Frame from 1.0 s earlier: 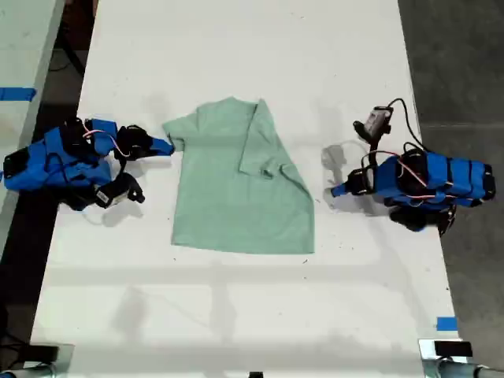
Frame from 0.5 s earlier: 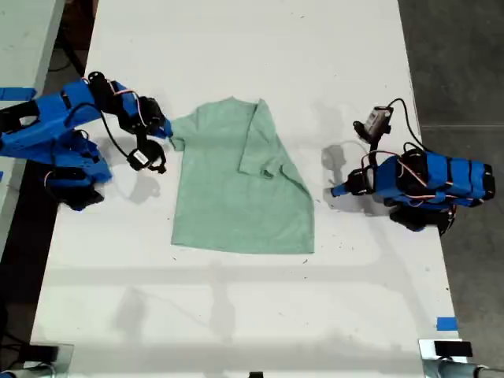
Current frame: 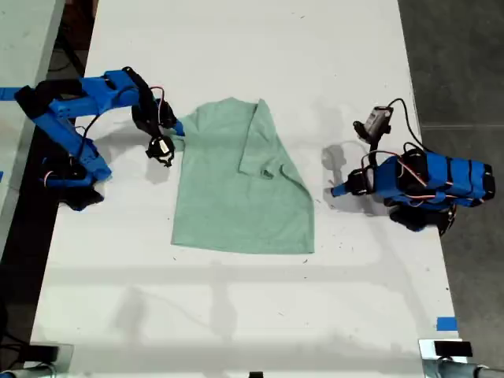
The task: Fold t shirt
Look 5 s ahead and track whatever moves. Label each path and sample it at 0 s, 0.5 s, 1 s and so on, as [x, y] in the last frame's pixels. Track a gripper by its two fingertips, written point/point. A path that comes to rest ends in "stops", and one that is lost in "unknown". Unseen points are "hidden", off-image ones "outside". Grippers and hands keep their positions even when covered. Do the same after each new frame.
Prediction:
robot's left gripper: [173, 129]/[186, 127] [168, 137]/[169, 137] [190, 120]/[191, 119] [221, 146]/[237, 146] [184, 124]/[184, 124] [176, 163]/[176, 163] stops

